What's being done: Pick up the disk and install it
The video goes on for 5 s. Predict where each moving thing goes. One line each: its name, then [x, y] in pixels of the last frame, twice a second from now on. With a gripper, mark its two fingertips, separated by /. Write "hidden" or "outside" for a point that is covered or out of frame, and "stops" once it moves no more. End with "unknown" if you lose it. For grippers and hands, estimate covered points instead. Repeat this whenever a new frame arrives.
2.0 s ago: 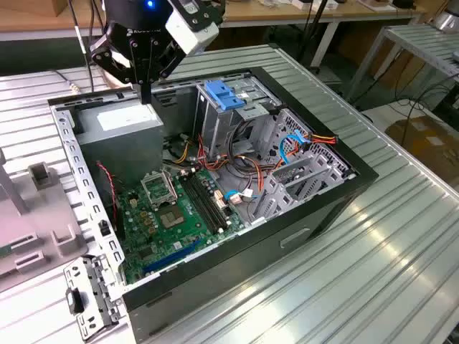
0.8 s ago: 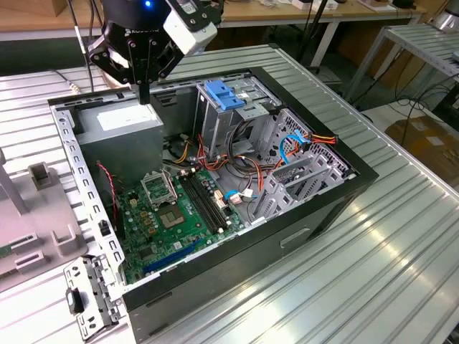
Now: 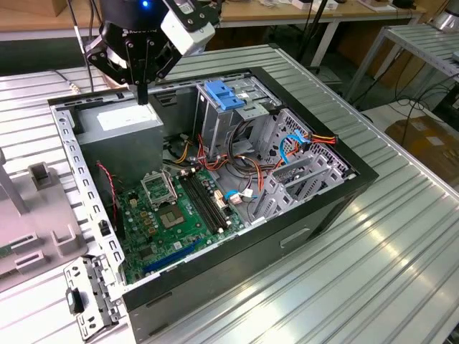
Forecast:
gripper: [149, 107]/[149, 107] [148, 107]/[148, 108] [146, 108]/[146, 108] [144, 109]/[143, 109] [141, 109]/[141, 109] [139, 110]/[139, 110] [136, 111]/[136, 111] [134, 111]/[133, 111] [131, 112]/[130, 112] [128, 113]/[128, 113] [125, 114]/[125, 114]

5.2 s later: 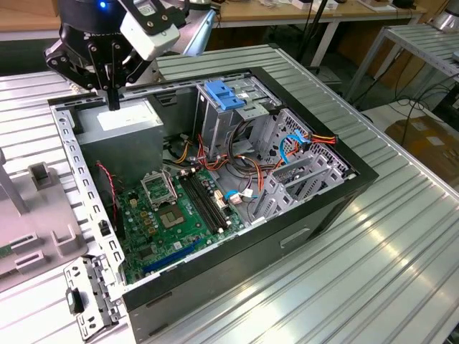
gripper: [123, 114]/[123, 114] [120, 115]/[119, 115] [117, 116]/[116, 116] [114, 116]/[113, 117] [111, 117]/[110, 117] [107, 118]/[107, 118] [104, 119]/[103, 119] [101, 120]/[100, 120] [96, 121]/[96, 121] [93, 122]/[92, 122] [88, 123]/[87, 123]

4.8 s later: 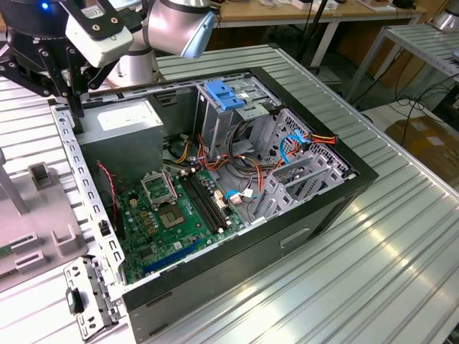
gripper: [90, 123]/[89, 123] [86, 124]/[85, 124] [81, 125]/[80, 125] [76, 126]/[75, 127] [70, 128]/[70, 128] [65, 129]/[65, 129] [57, 131]/[57, 131] [53, 132]/[53, 133] [48, 134]/[48, 134] [42, 135]/[42, 135] [38, 137]/[37, 137]

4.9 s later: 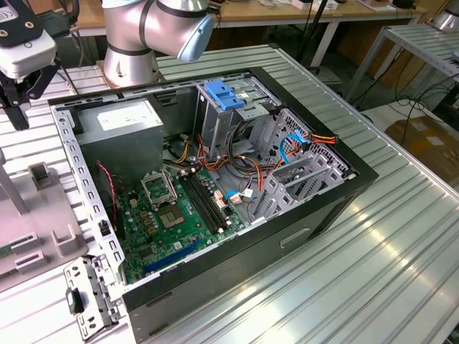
gripper: [39, 136]/[38, 136] [33, 138]/[33, 138] [28, 139]/[28, 139] [24, 140]/[24, 140] [20, 141]/[19, 142] [15, 143]/[15, 143] [10, 144]/[10, 144] [4, 146]/[4, 146] outside outside outside

